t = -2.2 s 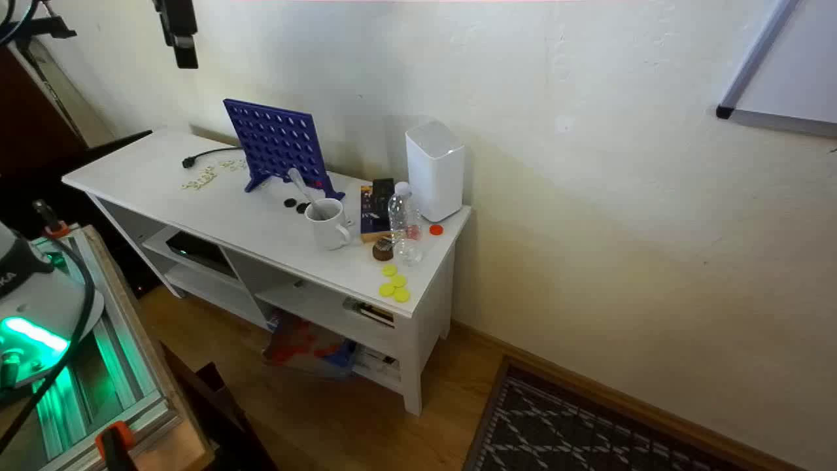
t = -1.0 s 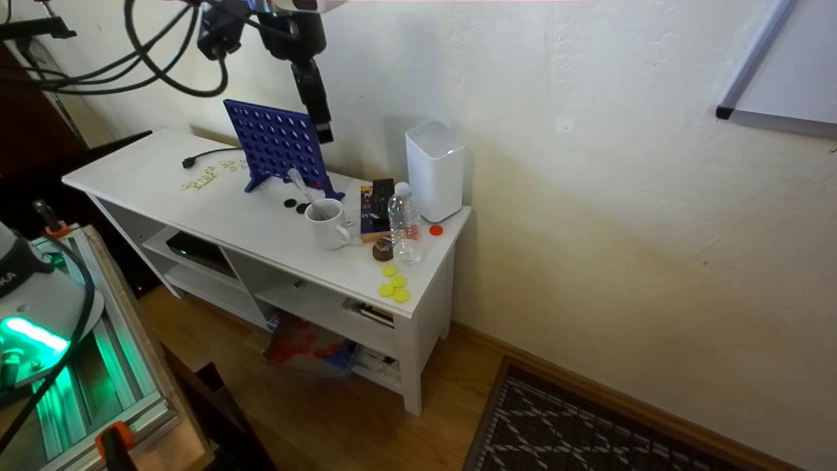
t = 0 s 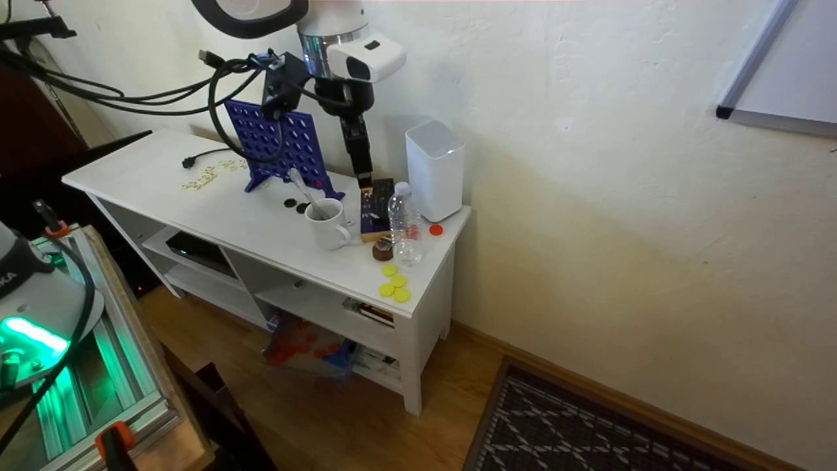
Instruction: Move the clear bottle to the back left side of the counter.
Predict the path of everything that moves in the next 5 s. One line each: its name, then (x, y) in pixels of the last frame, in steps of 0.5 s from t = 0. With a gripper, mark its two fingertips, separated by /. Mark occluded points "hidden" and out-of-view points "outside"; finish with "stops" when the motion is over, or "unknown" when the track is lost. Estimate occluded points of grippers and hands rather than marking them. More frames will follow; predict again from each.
clear plastic bottle: (405, 225) (405, 225) (405, 225) (405, 225) (405, 226) (403, 213) (395, 173) (368, 106) (355, 91) (353, 93) (344, 82)
gripper: (366, 186)/(359, 157) (372, 184)/(367, 154) (388, 195)/(384, 165) (402, 202)/(397, 174) (405, 202)/(402, 185) (404, 198)/(403, 189) (394, 138)/(391, 129) (365, 66)/(358, 58) (349, 49)/(341, 43) (350, 58)/(343, 52) (343, 44)/(334, 39)

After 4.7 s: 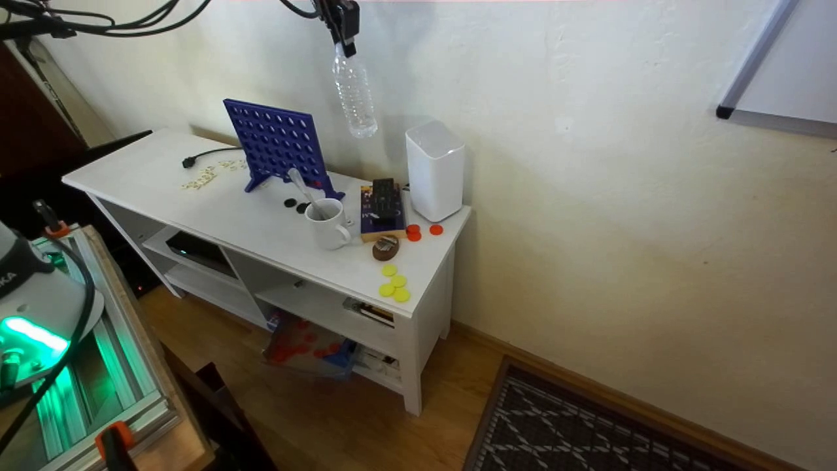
clear plastic bottle: (353, 90) (337, 81) (327, 92) (322, 108) (321, 114) (315, 119) (307, 125) (305, 127) (304, 137) hidden hidden
gripper: (351, 55)/(342, 48) (333, 42)/(322, 37) (325, 61)/(315, 56) (321, 80)/(311, 76) (321, 86)/(311, 82) (316, 92)/(306, 88) (307, 96)/(298, 93) (305, 98)/(296, 95) (303, 111)/(294, 107) (302, 119)/(293, 115) (301, 123)/(293, 120)

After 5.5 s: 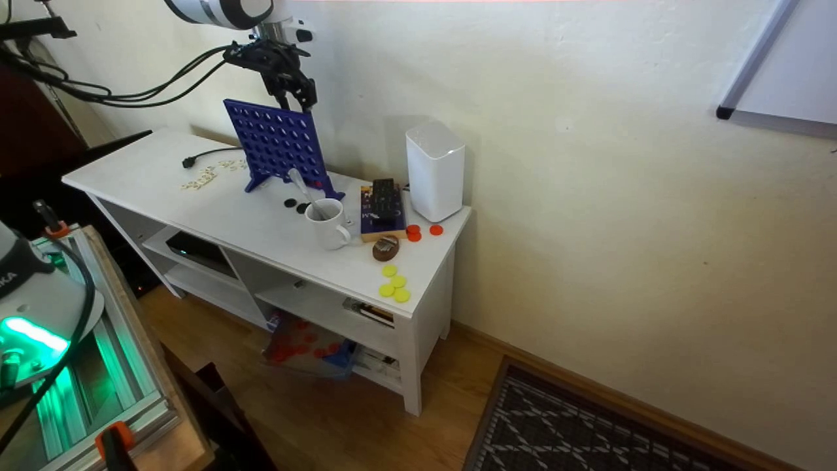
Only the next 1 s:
gripper: (307, 118)/(287, 112) (297, 79)/(268, 71) (243, 18)/(207, 8)

